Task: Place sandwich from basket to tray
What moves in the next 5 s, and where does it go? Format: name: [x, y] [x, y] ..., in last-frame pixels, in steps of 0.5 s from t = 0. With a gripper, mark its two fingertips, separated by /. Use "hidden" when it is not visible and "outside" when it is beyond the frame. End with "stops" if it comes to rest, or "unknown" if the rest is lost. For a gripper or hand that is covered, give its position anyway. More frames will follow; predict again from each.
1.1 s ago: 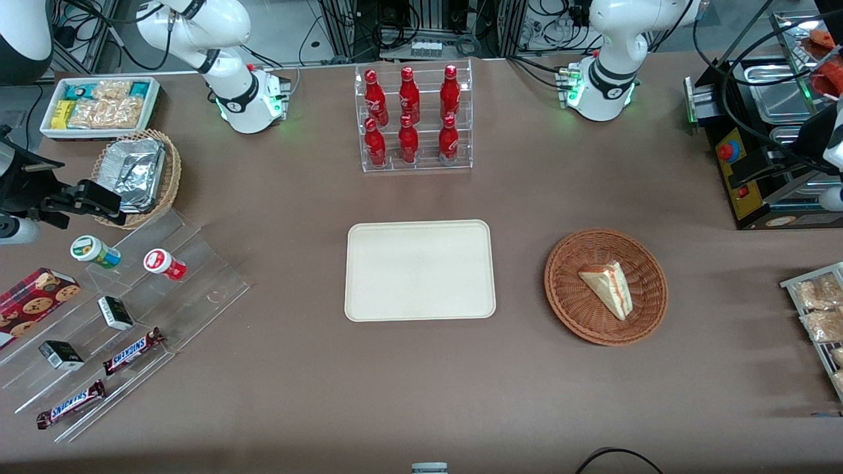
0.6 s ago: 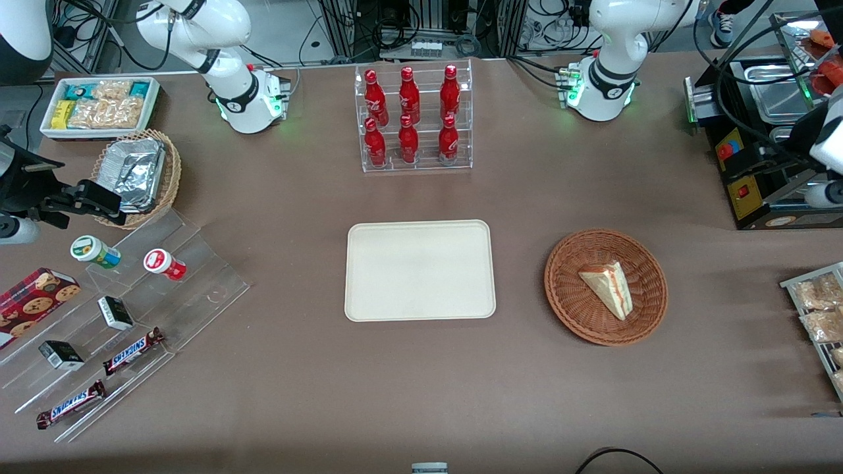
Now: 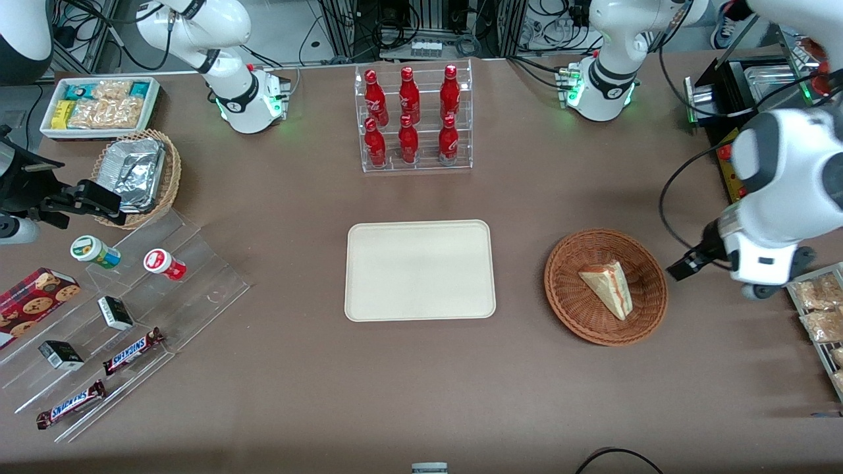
triangular sandwich: [609, 287] [609, 287] [609, 287] [606, 286] [594, 282] [493, 277] [433, 275] [415, 272] stops
gripper: [670, 272]/[701, 246] [621, 288]/[642, 262] [595, 292]/[617, 267] [600, 285]/[609, 277] [603, 272]/[611, 266] [482, 255]/[489, 253] [412, 259]/[418, 258] [411, 260]/[417, 259] [395, 256]/[420, 253] [455, 252]/[497, 236] [597, 237]/[644, 218]

